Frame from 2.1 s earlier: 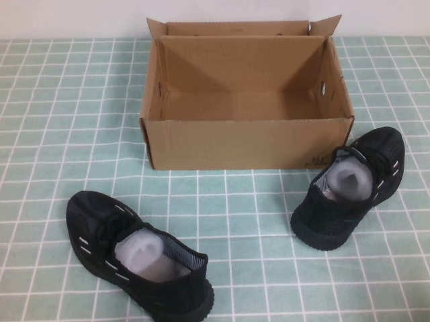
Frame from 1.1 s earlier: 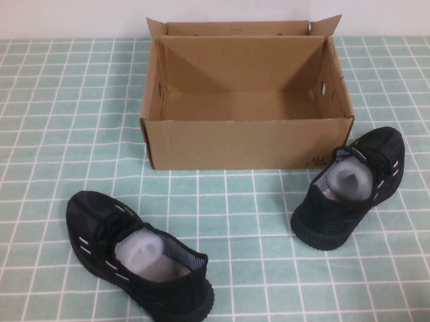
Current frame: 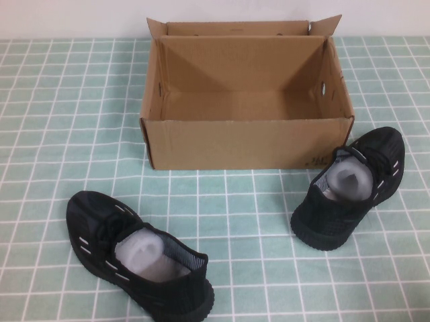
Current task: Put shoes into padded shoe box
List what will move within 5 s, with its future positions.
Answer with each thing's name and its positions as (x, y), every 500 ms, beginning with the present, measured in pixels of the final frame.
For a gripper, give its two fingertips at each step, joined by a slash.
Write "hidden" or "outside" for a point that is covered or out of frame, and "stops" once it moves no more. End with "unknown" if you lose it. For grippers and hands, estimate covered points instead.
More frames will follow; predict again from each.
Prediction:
black sneaker with white stripes: (348, 188) (348, 188) (348, 188) (348, 188) (348, 188) (348, 188) (348, 188) (348, 187) (346, 182) (307, 137) (245, 69)
robot's right gripper: outside outside outside outside outside (353, 162)/(370, 154) (344, 162)/(357, 151) (349, 160)/(360, 150) (364, 152)/(365, 151) (329, 98)/(330, 97) (264, 27)/(266, 27)

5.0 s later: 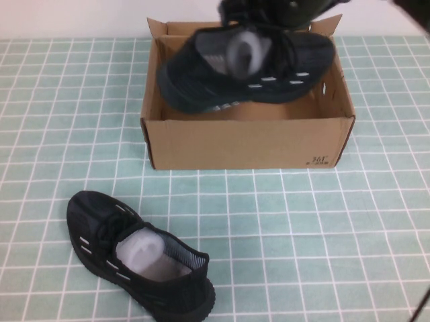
black sneaker with white stripes: (245, 69) (244, 60) (251, 72) (253, 84) (252, 91) stops
robot's right gripper: (264, 27)/(266, 27) (256, 24)/(258, 24) (262, 43)/(264, 43) (256, 56)/(257, 56) (250, 64)/(251, 64) (250, 64)/(251, 64) (238, 50)/(265, 44) outside (392, 24)/(392, 24) outside outside

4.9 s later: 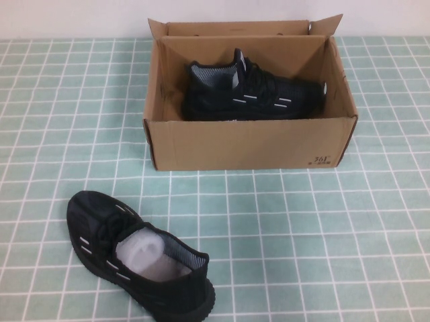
robot's left gripper: outside outside outside outside outside outside outside outside outside (25, 209)/(25, 209) (119, 244)/(119, 244)

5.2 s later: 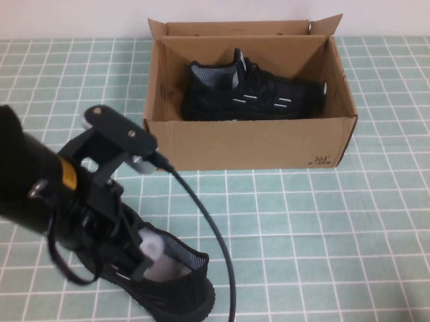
black sneaker with white stripes: (140, 258) (140, 258) (140, 258) (140, 258) (140, 258) (154, 242) (204, 179) (273, 87) (267, 72) (257, 70) (249, 67)
robot's left gripper: (136, 246)/(136, 246) (136, 216)/(151, 233) (138, 218)/(152, 236) (134, 215)/(149, 231) (140, 224)/(151, 235) (135, 239)/(136, 240) (191, 136)/(192, 136) (271, 42)/(272, 42) (278, 32)/(279, 32) (264, 29)/(265, 29) (262, 24)/(262, 24)

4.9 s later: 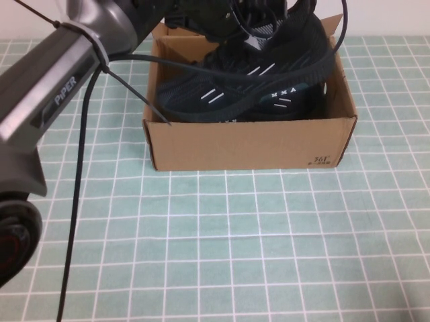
black sneaker with white stripes: (249, 68) (252, 59) (247, 80) (260, 91) (250, 99) (246, 111) (247, 120) (251, 127) stops
open cardboard shoe box: (250, 95) (250, 95) (250, 95) (258, 98) stops
robot's left gripper: (260, 26)/(261, 26) (262, 12)/(262, 11) (259, 40)/(260, 40) (276, 61)/(277, 60) (266, 64)/(266, 64) (276, 81)/(276, 81) (288, 96)/(288, 96) (290, 96)/(306, 95) (277, 88)/(283, 89) (193, 62)/(194, 62) (138, 137)/(138, 138)

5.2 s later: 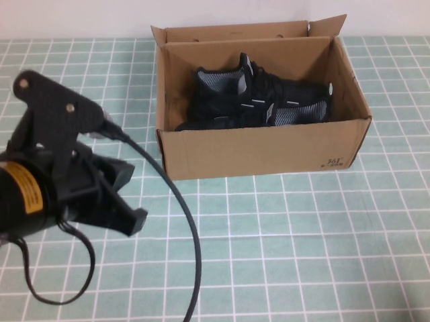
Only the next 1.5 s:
robot's left gripper: (132, 168)/(132, 168) (134, 152)/(134, 152) outside outside

